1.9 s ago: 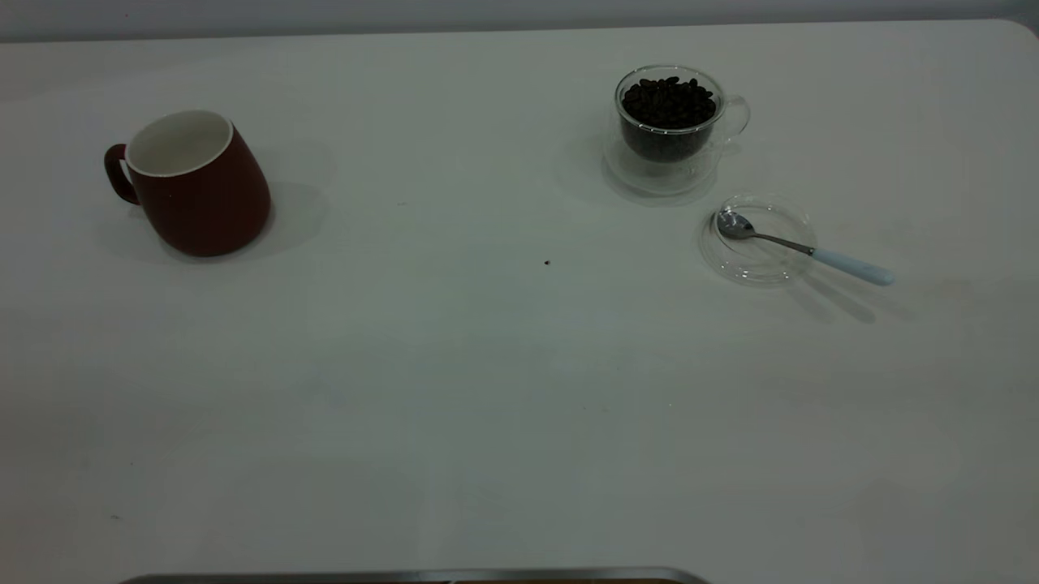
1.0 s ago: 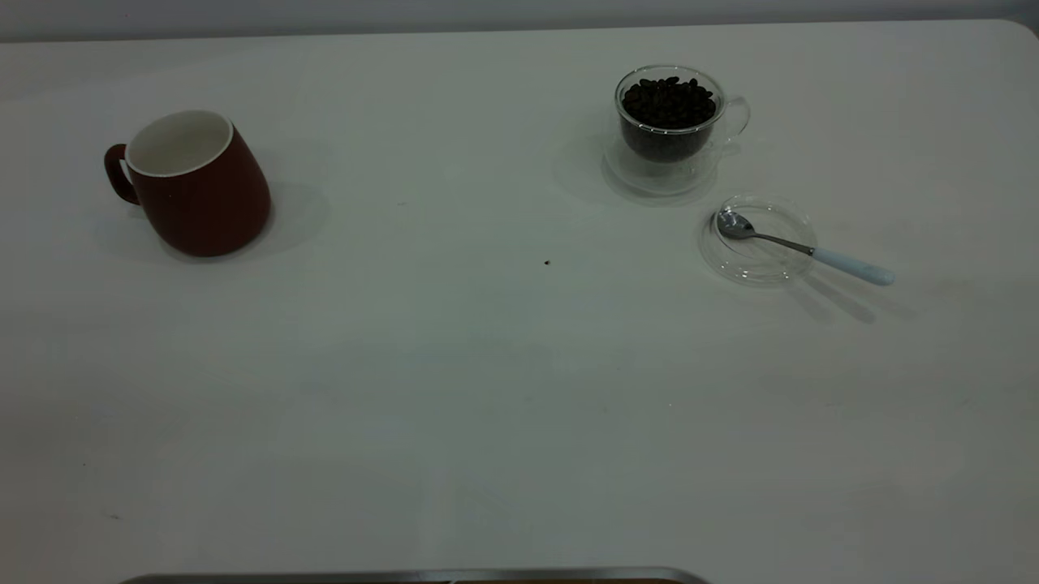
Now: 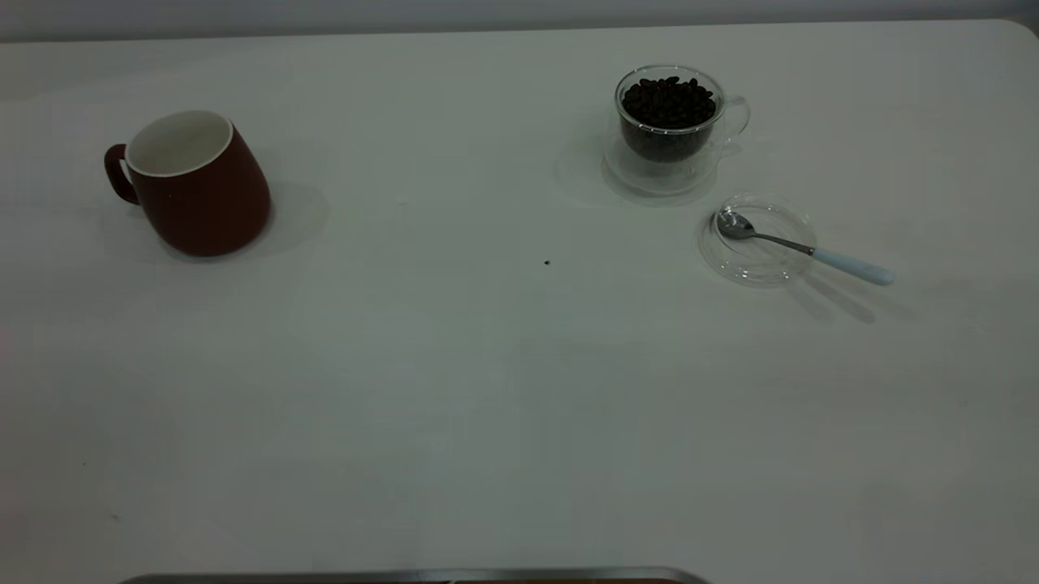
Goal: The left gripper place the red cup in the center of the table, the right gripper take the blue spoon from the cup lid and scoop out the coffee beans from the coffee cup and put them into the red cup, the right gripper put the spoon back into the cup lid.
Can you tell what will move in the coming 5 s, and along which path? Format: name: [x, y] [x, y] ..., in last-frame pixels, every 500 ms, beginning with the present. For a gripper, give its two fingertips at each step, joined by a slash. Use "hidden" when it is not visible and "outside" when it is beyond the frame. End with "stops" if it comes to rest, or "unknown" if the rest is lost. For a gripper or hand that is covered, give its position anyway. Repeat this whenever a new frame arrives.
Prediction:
red cup: [195, 183] [195, 183] [195, 183] [195, 183] [197, 181] [221, 166] [316, 113] [378, 127] [429, 163] [447, 178] [444, 180]
robot's left gripper: outside outside outside/[67, 16] [103, 80]/[161, 85] [139, 146]/[188, 153] [159, 147]/[170, 149] [261, 93]/[269, 95] [415, 110]/[421, 116] [436, 138]/[442, 144] [417, 136]/[422, 142] [406, 128]/[428, 152]

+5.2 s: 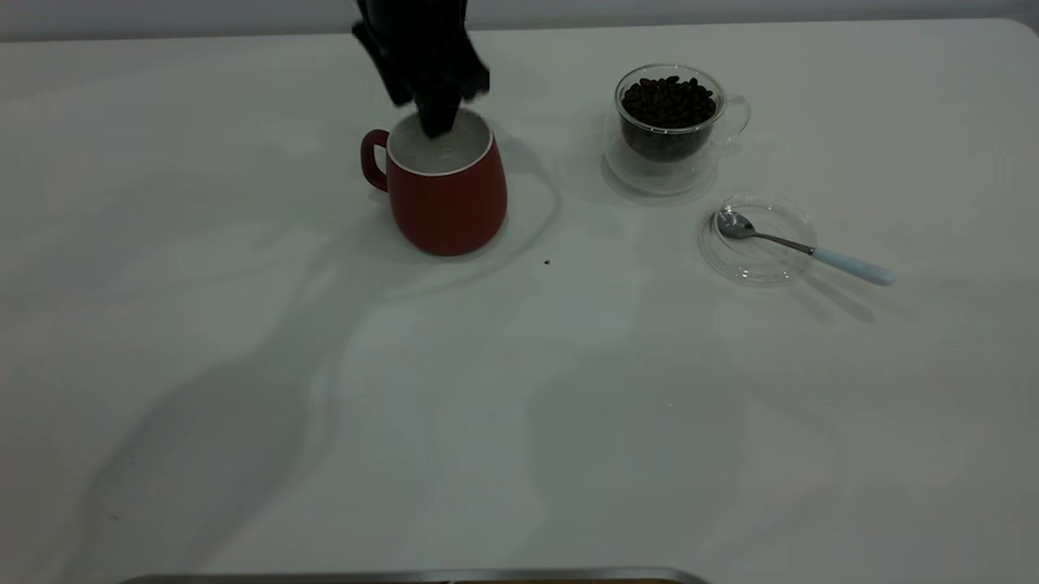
robot's left gripper: [406, 101]/[437, 133] outside outside outside outside outside outside outside stops
robot's right gripper: outside outside outside outside outside outside outside outside outside outside [1036, 74]/outside

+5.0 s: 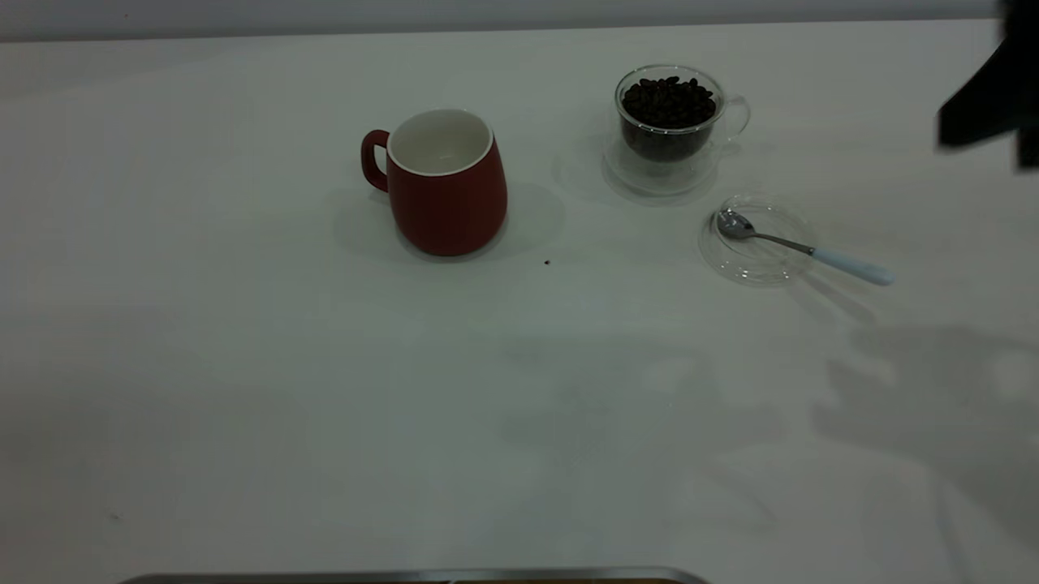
blue-handled spoon: [802, 248] [802, 248] [802, 248] [802, 248] [802, 248] [802, 248] [802, 248] [802, 248] [801, 245] [800, 236] [798, 226]
robot's right gripper: [1036, 74]/outside [984, 176]/[1036, 215] [971, 236]/[1008, 286] [946, 273]/[972, 324] [941, 257]/[965, 305] [927, 263]/[948, 311] [902, 254]/[923, 299] [888, 252]/[907, 299] [891, 260]/[904, 291] [894, 267]/[900, 283] [889, 262]/[892, 272]

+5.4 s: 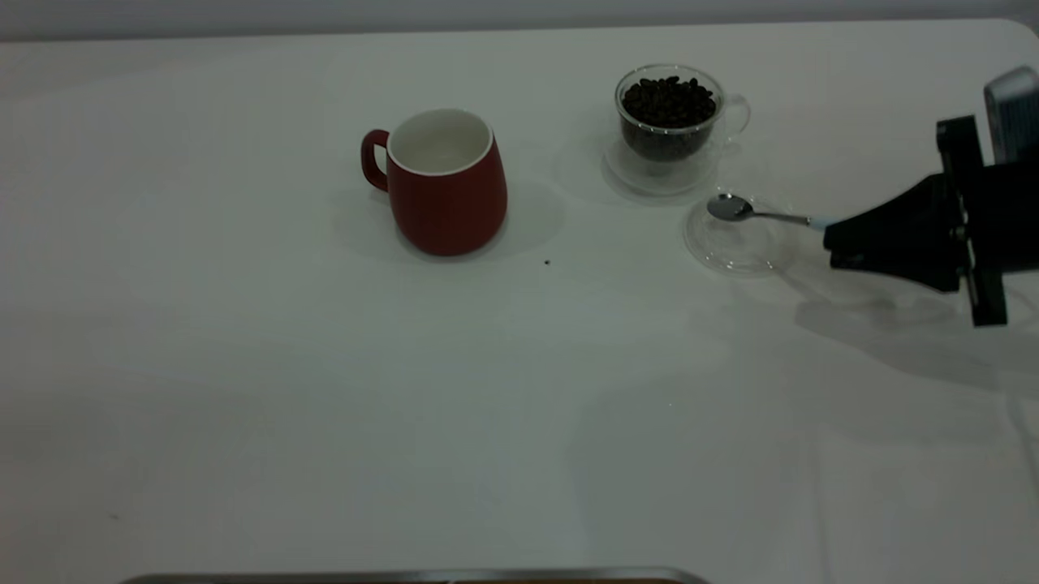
blue-handled spoon: [797, 219] [807, 98] [762, 55] [746, 72] [751, 75] [722, 99] [722, 99] [725, 94] [729, 96] [732, 98] [742, 88]
robot's right gripper: [897, 238]/[901, 248] [927, 78]/[931, 91] [899, 7]/[908, 16] [854, 19]/[864, 26] [860, 23]/[870, 30] [820, 49]/[830, 55] [828, 44]/[836, 51] [835, 54]/[842, 61] [834, 64]/[841, 71] [855, 67]/[861, 75] [854, 58]/[860, 66]

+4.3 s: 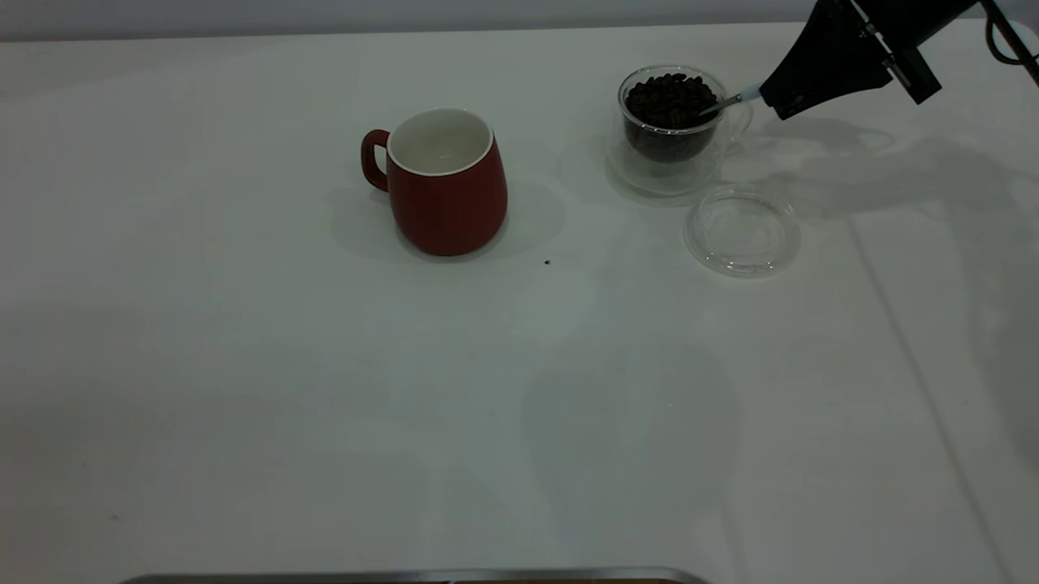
blue-handled spoon: [727, 102] [740, 91] [742, 84] [739, 80] [750, 75] [754, 71] [757, 67] [752, 73] [752, 80] [762, 73] [765, 52]
spoonful of coffee beans: [670, 114] [680, 108] [680, 104] [677, 99] [683, 96] [687, 92] [689, 88] [681, 90] [679, 95] [687, 84] [691, 62]
robot's right gripper: [840, 70]/[846, 77] [858, 65]/[864, 72] [855, 55]/[861, 63] [852, 50]/[858, 58] [864, 47]/[869, 55] [868, 43]/[874, 51] [872, 44]/[878, 52] [865, 48]/[870, 57] [866, 61]/[870, 70] [879, 56]/[883, 65] [882, 40]/[885, 50]

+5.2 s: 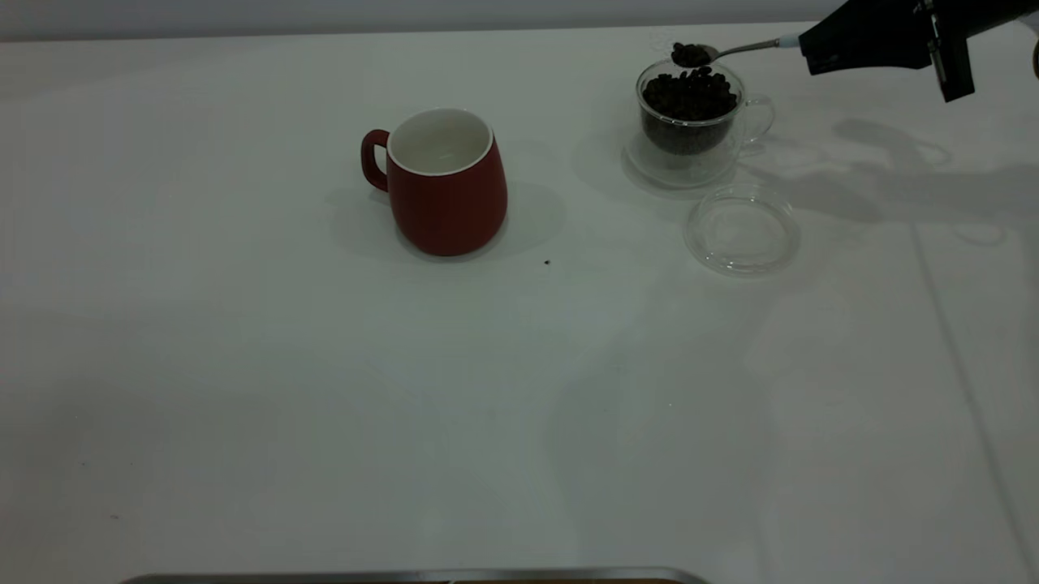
blue-handled spoon: [766, 45] [743, 24] [651, 36] [539, 67] [516, 106] [519, 137] [518, 126] [529, 108] [573, 8] [751, 31] [793, 169]
spoonful of coffee beans: [692, 55] [665, 35] [573, 50] [461, 83] [440, 123] [446, 159] hidden hidden hidden hidden hidden
robot's right gripper: [886, 27]/[889, 37] [865, 3]/[868, 13] [765, 10]/[770, 20] [658, 28]/[663, 37] [633, 65]/[638, 74] [634, 98]/[640, 105] [643, 76]/[650, 81] [643, 65]/[651, 70] outside outside/[897, 4] [889, 162]/[897, 173]

